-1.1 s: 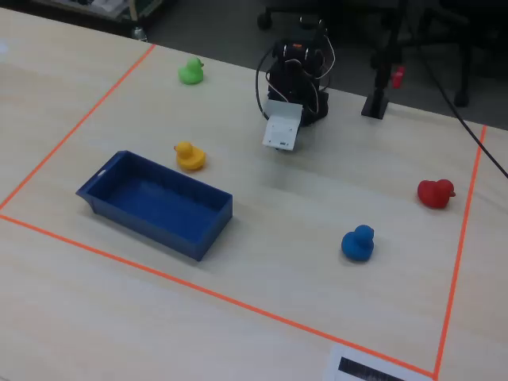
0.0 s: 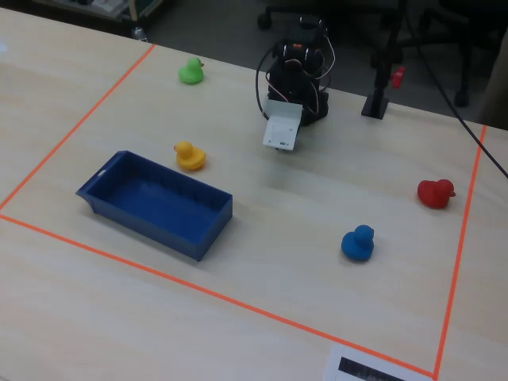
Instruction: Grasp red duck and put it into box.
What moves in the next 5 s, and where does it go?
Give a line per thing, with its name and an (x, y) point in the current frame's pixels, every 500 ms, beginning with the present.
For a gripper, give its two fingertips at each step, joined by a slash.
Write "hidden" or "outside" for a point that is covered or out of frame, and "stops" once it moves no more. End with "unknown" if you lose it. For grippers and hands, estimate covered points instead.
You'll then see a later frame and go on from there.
gripper: (280, 151)/(280, 151) (280, 151)/(280, 151) (280, 151)/(280, 151) (280, 151)/(280, 151) (276, 156)/(282, 157) (339, 167)/(354, 163) (404, 158)/(420, 147) (430, 168)/(445, 155) (446, 184)/(461, 170) (448, 189)/(462, 175) (445, 202)/(461, 188)

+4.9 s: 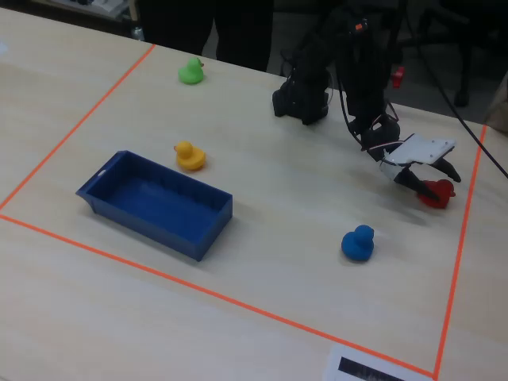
red duck: (436, 194) (436, 194) (435, 193) (429, 194) (328, 183) (175, 174) (170, 190) (178, 200) stops
gripper: (445, 201)/(461, 188) (445, 200)/(461, 187) (440, 203)/(455, 190) (430, 208)/(434, 205) (329, 197)/(335, 197) (166, 177)/(169, 179) (162, 195)/(164, 197) (161, 201)/(169, 210) (167, 164)/(169, 167) (274, 136)/(274, 136) (279, 151)/(279, 151)

